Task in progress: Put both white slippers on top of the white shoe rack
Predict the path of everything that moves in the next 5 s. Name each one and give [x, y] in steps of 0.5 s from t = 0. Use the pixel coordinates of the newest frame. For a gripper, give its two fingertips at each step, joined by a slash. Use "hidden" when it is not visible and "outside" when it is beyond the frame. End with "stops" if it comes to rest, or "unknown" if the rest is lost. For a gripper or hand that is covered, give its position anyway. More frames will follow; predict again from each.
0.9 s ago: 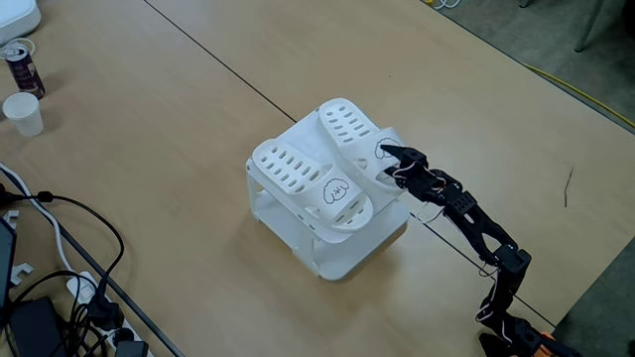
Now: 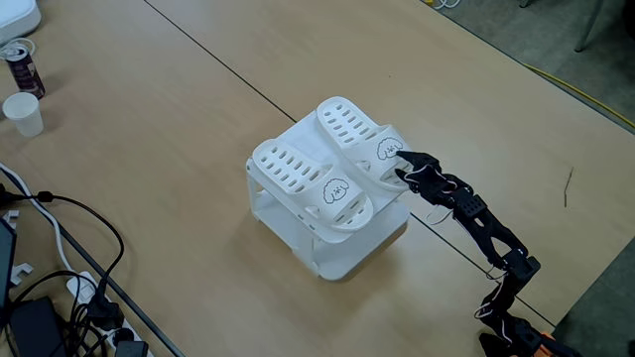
white slipper with dog print: [365, 144] [365, 144] [365, 144] [367, 142] [357, 142] [351, 145] [348, 148] [351, 152] stops
gripper: [397, 155]/[396, 166] [397, 151]/[395, 161] [391, 149]/[390, 159] [390, 149]/[390, 154] [386, 145]/[386, 147] [382, 146]/[382, 148] [375, 153]/[375, 154] [377, 153]/[376, 159] [376, 157]/[375, 168] [382, 161]/[381, 173] [398, 161]/[397, 173]

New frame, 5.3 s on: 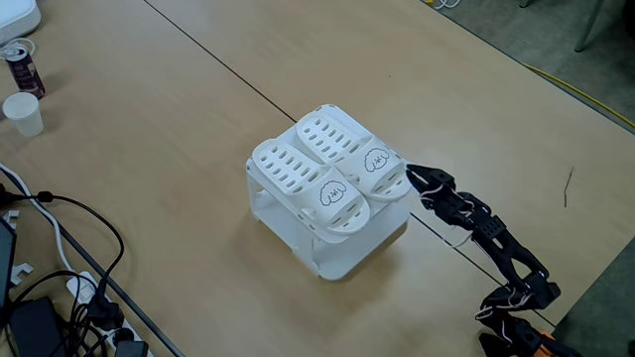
gripper: [409, 168]/[408, 169] [409, 192]/[409, 193] [405, 197]/[405, 198] [402, 197]/[402, 198] [402, 195]/[402, 196] [420, 211]/[420, 212] [436, 205]/[436, 205] [508, 222]/[507, 222] [564, 274]/[563, 273] stops

